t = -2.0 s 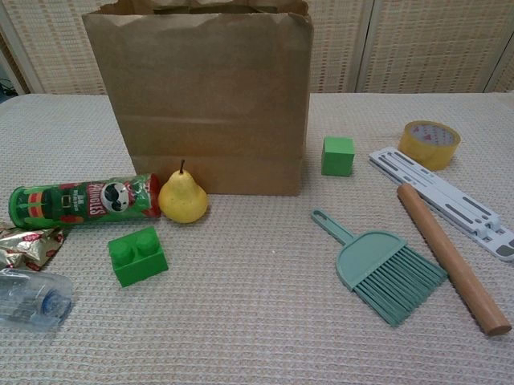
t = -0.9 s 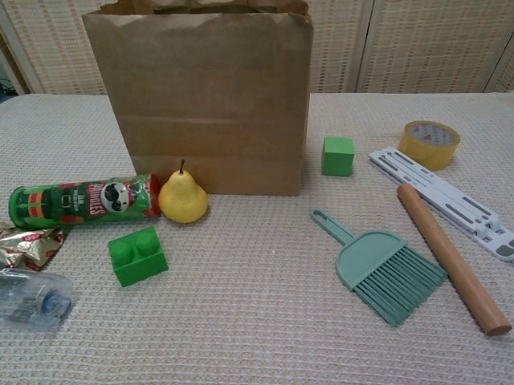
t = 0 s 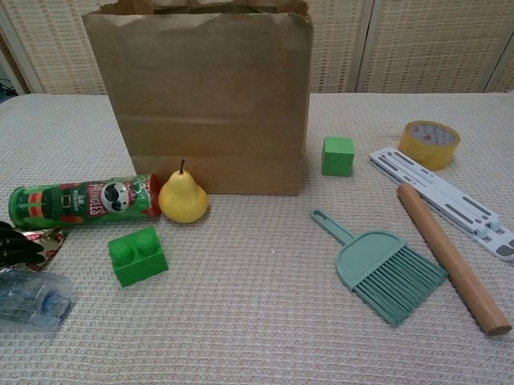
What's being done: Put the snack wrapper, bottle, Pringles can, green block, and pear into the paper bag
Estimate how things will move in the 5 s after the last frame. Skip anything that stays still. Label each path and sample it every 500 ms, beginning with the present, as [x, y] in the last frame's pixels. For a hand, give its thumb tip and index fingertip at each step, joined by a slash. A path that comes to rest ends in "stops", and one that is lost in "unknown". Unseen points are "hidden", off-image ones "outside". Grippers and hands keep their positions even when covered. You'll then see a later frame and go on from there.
gold foil snack wrapper: [27, 247] [20, 235] [10, 182] hidden hidden hidden hidden [198, 10] hidden hidden hidden
clear plastic bottle: [31, 299] [29, 284] [24, 221] [24, 29] [60, 4] [161, 4] [230, 11] [218, 32] hidden hidden hidden
five-fingered robot hand: [0, 321]/[45, 259] [0, 309]/[34, 253] [0, 245]/[13, 192] outside outside outside [236, 19]/[252, 6] [219, 52]/[239, 27] [219, 51]/[220, 5] [209, 17]/[220, 0] outside

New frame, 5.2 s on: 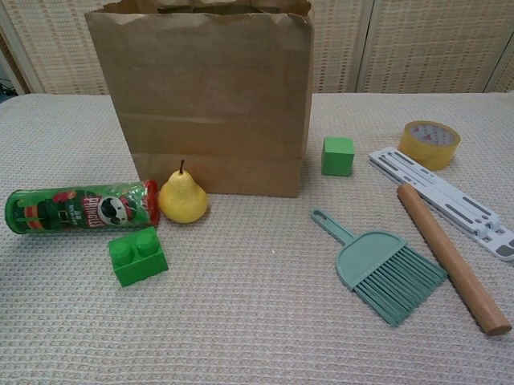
green Pringles can: [82, 207] [82, 207] [82, 207] [75, 198] [37, 92] [11, 11] hidden [201, 6] hidden hidden hidden
five-fingered robot hand: outside [13, 170]/[50, 111] [45, 228]/[92, 172] [62, 222]/[98, 172] outside outside outside [193, 16]/[221, 6] [196, 8]/[216, 3] outside outside

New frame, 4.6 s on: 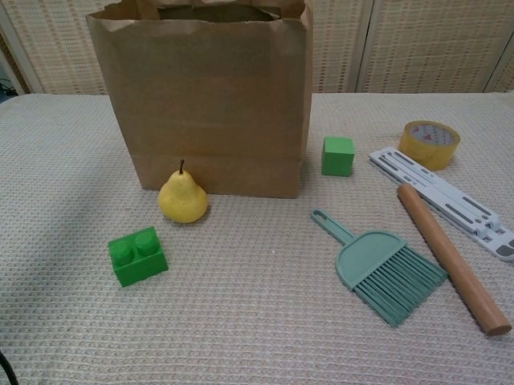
green two-stud toy block: [137, 257] [137, 257] [137, 257] [137, 257] [137, 257] [138, 257] [85, 264] [26, 295] [10, 311] [7, 309] [3, 308]
five-fingered robot hand: outside outside outside [48, 286]/[129, 239] [94, 287]/[170, 243] [124, 288]/[197, 249] [109, 252]/[137, 242] [49, 192]/[53, 200] [10, 221]/[50, 197] [0, 284]/[74, 226] [0, 306]/[47, 246]

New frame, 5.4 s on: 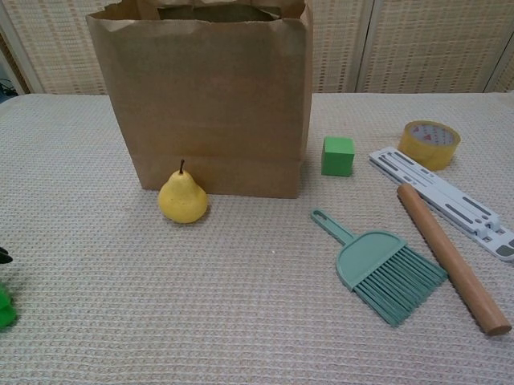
green two-stud toy block: [2, 308] [2, 315] [3, 277] [5, 209] hidden [190, 13] hidden hidden hidden hidden hidden
five-fingered robot hand: [0, 321]/[12, 260] [0, 329]/[11, 283] [0, 286]/[6, 255] [0, 221]/[6, 188] outside [162, 31]/[193, 2] [154, 13]/[186, 1] outside [19, 196]/[78, 142] [86, 210]/[149, 161] [149, 221]/[211, 179]

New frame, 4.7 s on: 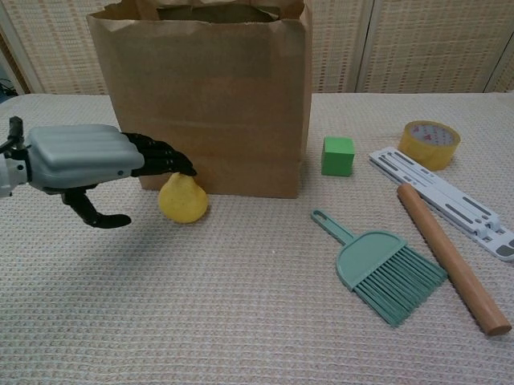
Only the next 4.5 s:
yellow pear: [183, 197] [183, 197] [177, 203] [125, 189] [3, 69] [24, 3] [123, 21] [184, 34] hidden hidden
five-fingered robot hand: [131, 220]/[196, 174] [161, 222]/[221, 183] [170, 225]/[213, 201] [127, 206]/[154, 193] [0, 83]/[19, 61] outside outside [196, 47]/[197, 0] outside outside

